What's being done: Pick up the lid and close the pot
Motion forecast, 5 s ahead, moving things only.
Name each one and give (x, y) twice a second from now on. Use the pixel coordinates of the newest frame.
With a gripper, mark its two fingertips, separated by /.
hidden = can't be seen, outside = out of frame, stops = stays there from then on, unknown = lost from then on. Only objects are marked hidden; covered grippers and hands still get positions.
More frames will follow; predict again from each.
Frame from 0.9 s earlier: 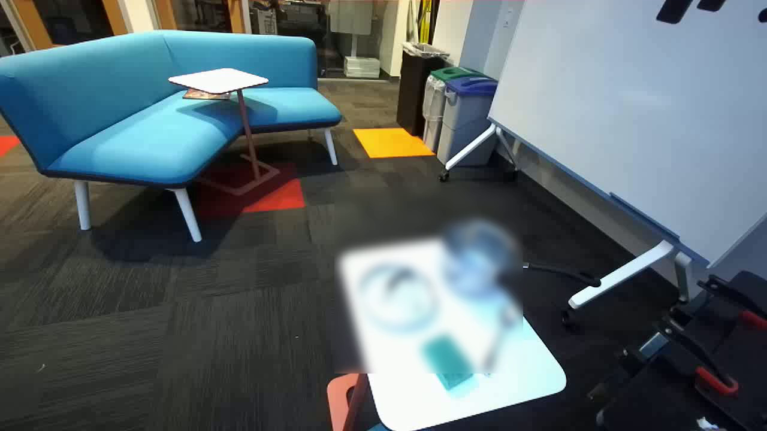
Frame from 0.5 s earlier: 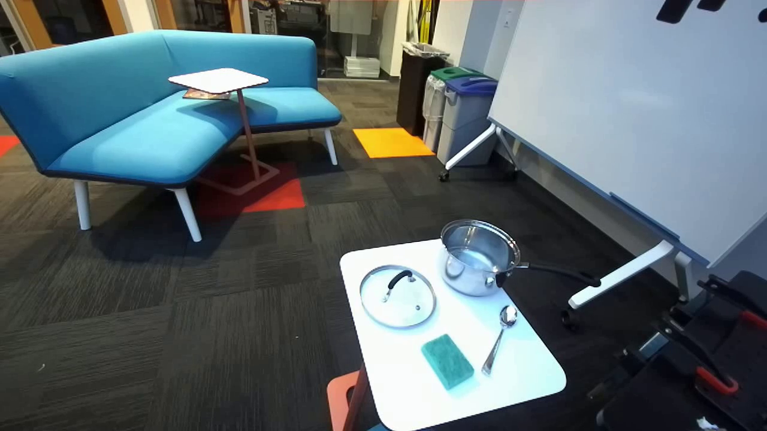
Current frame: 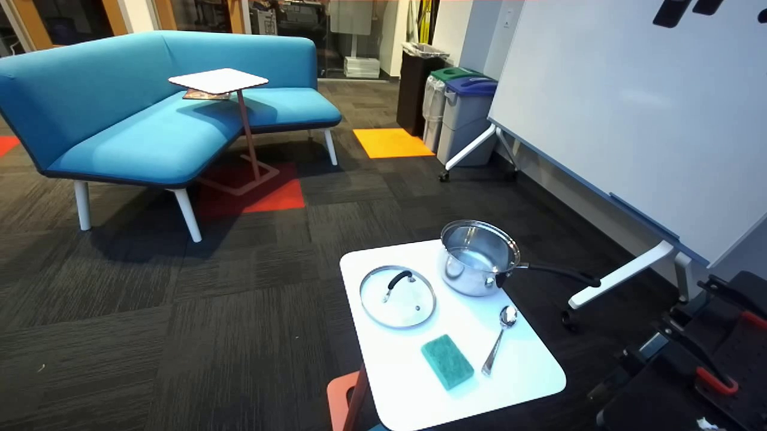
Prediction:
gripper: (697, 12)/(663, 23) (591, 61)/(563, 73) (507, 115)/(482, 131) (496, 122)/(475, 139) (447, 197)/(447, 225) (426, 227)/(441, 256) (421, 231)/(439, 259) (407, 252)/(436, 276) (388, 264)/(418, 285) (391, 272)/(405, 282) (395, 277)/(399, 280)

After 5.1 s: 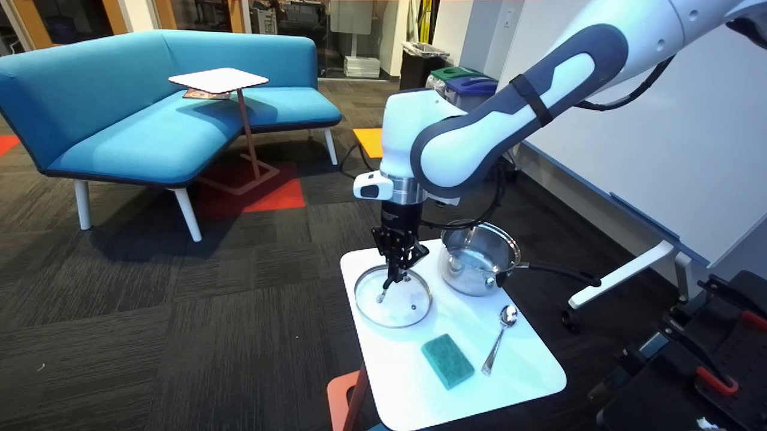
glass lid with black handle: (393, 296) (382, 266) (413, 246) (455, 229) (483, 225) (482, 239) (481, 242) stops
gripper: (392, 277)/(397, 280) (381, 248)/(385, 252) (413, 214)/(415, 218) (462, 198)/(464, 202) (489, 203)/(490, 206) (489, 220)/(490, 223) (488, 221)/(488, 224) (489, 221)/(488, 223) (488, 224)/(488, 226) (486, 220)/(485, 226) (486, 207)/(483, 222)

